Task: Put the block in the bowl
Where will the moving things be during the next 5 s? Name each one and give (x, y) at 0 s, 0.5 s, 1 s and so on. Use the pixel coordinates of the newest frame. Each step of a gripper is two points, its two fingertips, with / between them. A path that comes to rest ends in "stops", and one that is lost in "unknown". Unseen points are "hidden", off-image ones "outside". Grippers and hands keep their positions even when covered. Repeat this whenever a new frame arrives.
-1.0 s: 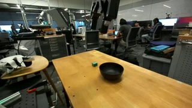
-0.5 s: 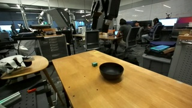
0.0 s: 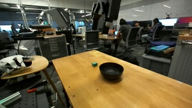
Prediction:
green block: (95, 64) (95, 64) (95, 64) (95, 64) (95, 64) (95, 64) (95, 64) (95, 64) (97, 63) (103, 60) (109, 56)
gripper: (105, 34)/(95, 31) (110, 40)/(100, 37) (108, 48)/(100, 45) (106, 55)/(98, 53) (103, 57)/(96, 55) (100, 61)/(94, 58) (98, 64)/(93, 61) (97, 67)/(93, 64) (97, 65)/(94, 64) (102, 60)/(100, 58) (111, 55)/(108, 53)

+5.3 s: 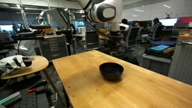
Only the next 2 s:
green block: (113, 54) (113, 60) (113, 65) (115, 68) (114, 72)
gripper: (114, 56)/(112, 54) (114, 62)/(112, 59) (113, 68)/(111, 65) (116, 71)/(114, 68) (115, 73)/(113, 69)

